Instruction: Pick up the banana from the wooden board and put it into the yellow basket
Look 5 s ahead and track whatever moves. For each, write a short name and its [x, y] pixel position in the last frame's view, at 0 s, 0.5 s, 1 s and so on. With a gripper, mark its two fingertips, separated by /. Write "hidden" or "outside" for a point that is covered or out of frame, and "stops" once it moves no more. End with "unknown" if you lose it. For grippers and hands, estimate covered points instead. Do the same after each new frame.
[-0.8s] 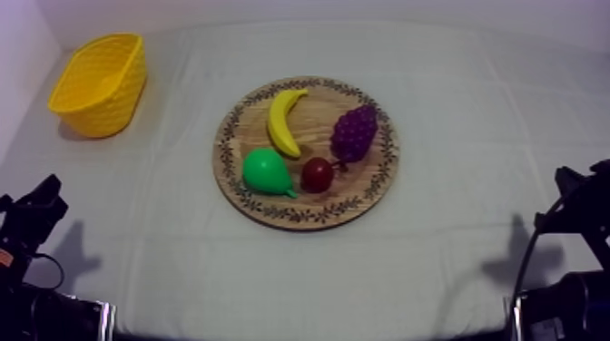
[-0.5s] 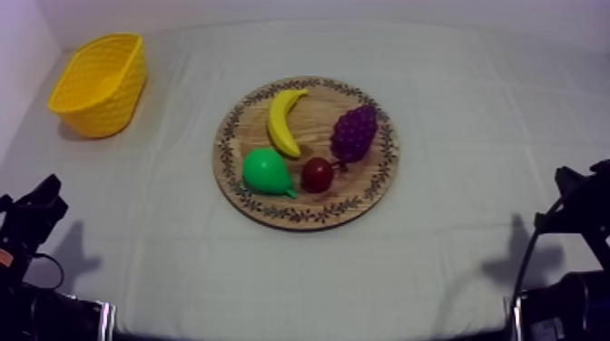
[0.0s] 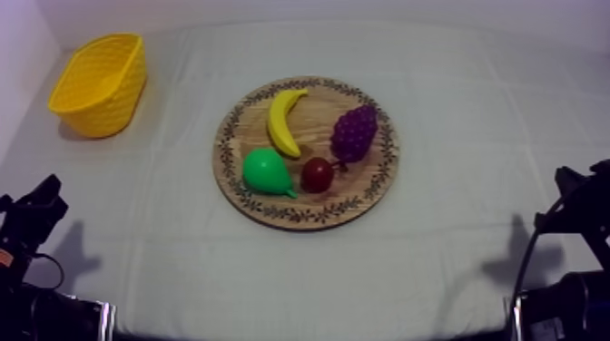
robot's left gripper: [57, 181]/[57, 181] [58, 181]/[58, 181] [45, 151]/[45, 151] [38, 48]/[38, 48] outside outside [237, 30]/[240, 30] [211, 48]/[278, 47] [230, 88]/[292, 91] [248, 113]/[304, 120] [257, 121]/[299, 128]

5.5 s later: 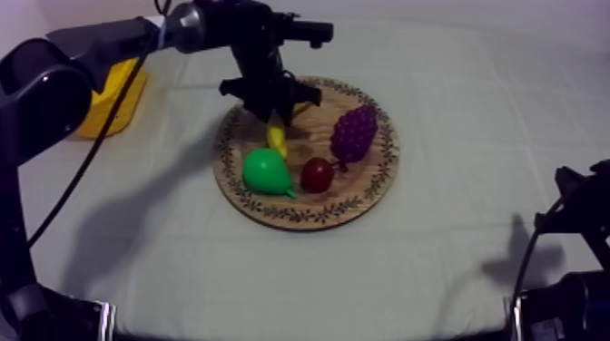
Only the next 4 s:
yellow banana: [280, 125] [215, 49] [146, 15] [71, 43] [83, 83] [81, 94] [99, 94] stops
robot's left gripper: [269, 121]/[289, 125] [236, 48]/[259, 48] [122, 1]/outside [57, 51]/[76, 48] [47, 71]/[85, 65] [24, 49]/[69, 41] [14, 23]/[47, 14] outside/[4, 85] [53, 177]/[53, 177]

